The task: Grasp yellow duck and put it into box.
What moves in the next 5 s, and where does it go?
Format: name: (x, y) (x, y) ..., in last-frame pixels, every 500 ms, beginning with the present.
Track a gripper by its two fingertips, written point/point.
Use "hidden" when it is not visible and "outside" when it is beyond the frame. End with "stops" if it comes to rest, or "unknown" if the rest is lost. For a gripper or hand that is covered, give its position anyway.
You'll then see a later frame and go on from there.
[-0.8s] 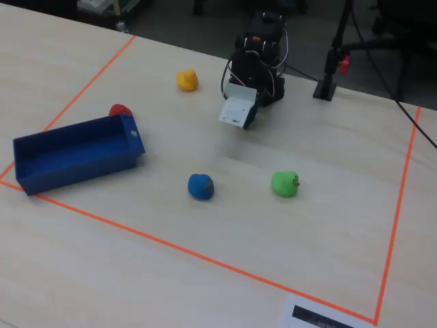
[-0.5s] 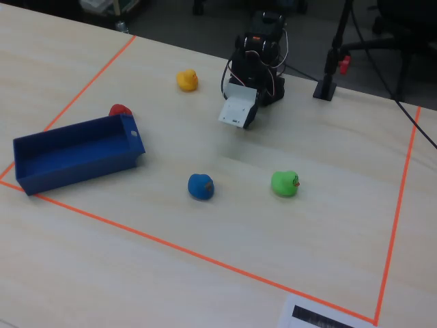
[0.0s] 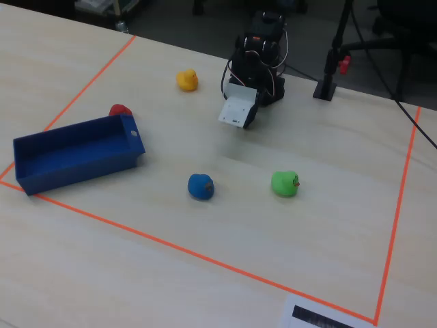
black robot gripper: (244, 128)/(240, 126) (244, 128)/(240, 126) (244, 128)/(240, 126) (232, 121)/(228, 119) (200, 103)/(197, 100) (169, 84)/(167, 80) (156, 69)/(160, 63) (173, 58)/(189, 47) (182, 70)/(200, 57) (182, 81)/(200, 66) (185, 83)/(196, 69)

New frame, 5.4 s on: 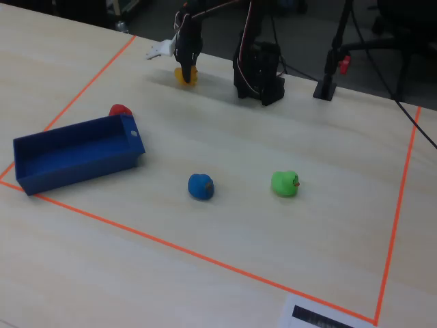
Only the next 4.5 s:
yellow rubber duck: (186, 76) (145, 46) (117, 95) (91, 136) (76, 145) (65, 159) stops
black robot gripper: (188, 83)/(192, 70) (142, 54)/(150, 44) (116, 104)/(122, 93) (91, 145)/(97, 133) (75, 142)/(82, 129) (60, 87)/(67, 77) (158, 104)/(158, 99) (238, 119)/(233, 118) (242, 126)/(236, 125) (242, 128)/(236, 126)

